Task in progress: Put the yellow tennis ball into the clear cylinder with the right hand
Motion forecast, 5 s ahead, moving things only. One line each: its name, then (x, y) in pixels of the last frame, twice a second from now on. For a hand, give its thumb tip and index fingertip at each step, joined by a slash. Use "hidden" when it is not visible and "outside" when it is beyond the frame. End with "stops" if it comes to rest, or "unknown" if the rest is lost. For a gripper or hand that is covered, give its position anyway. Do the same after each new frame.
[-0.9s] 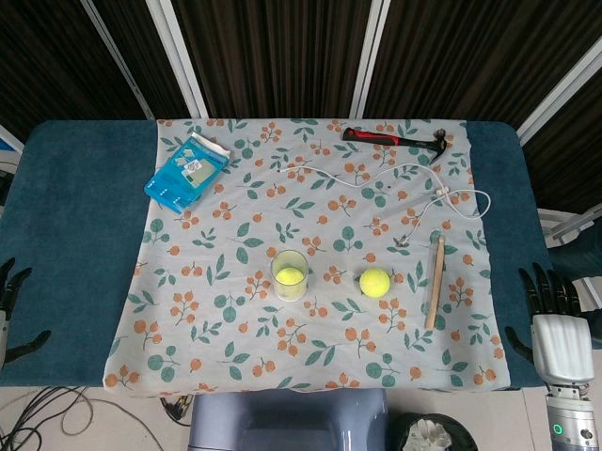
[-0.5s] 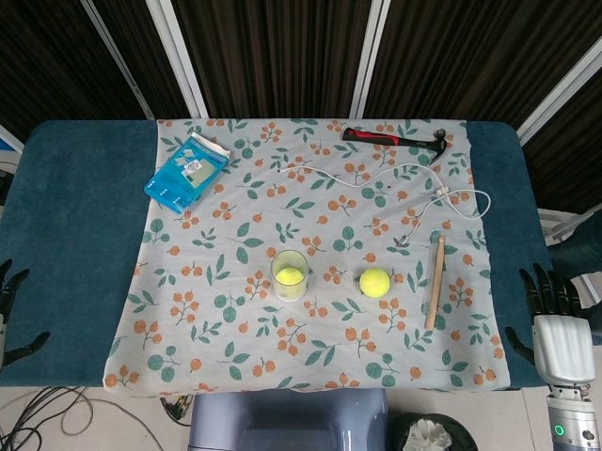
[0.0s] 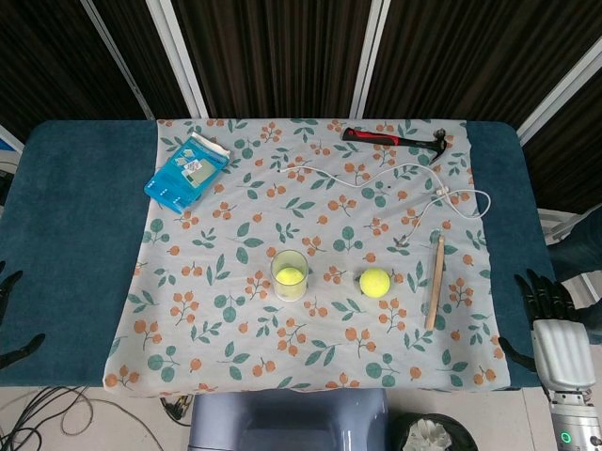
yellow tennis ball: (374, 282) (374, 282) (374, 282) (374, 282) (374, 282) (374, 281) (374, 278) (376, 268) (363, 249) (321, 256) (296, 260)
right robot hand: (500, 338)/(516, 276) (448, 336)/(444, 267) (409, 317)/(406, 252) (383, 306)/(380, 244) (375, 307)/(373, 247) (371, 302)/(370, 249) (368, 295)/(368, 258) (369, 284)/(369, 250) (356, 268)/(354, 230) (317, 276)/(311, 236) (294, 281)/(284, 239)

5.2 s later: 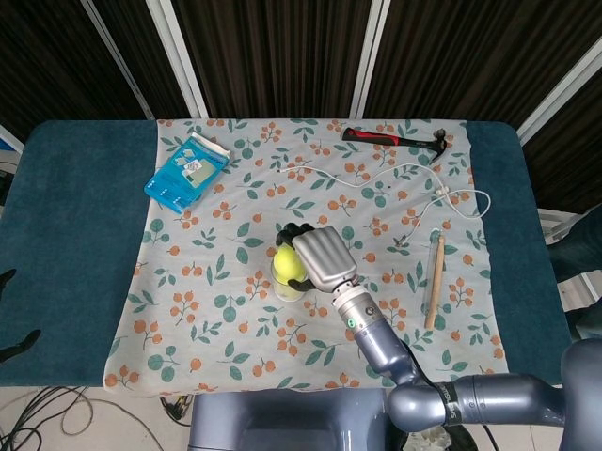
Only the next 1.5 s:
yellow tennis ball: (291, 261) (289, 270) stops
right robot hand: (289, 282)/(278, 241) (303, 269)/(285, 201) (404, 252)/(399, 179) (496, 306)/(501, 241)

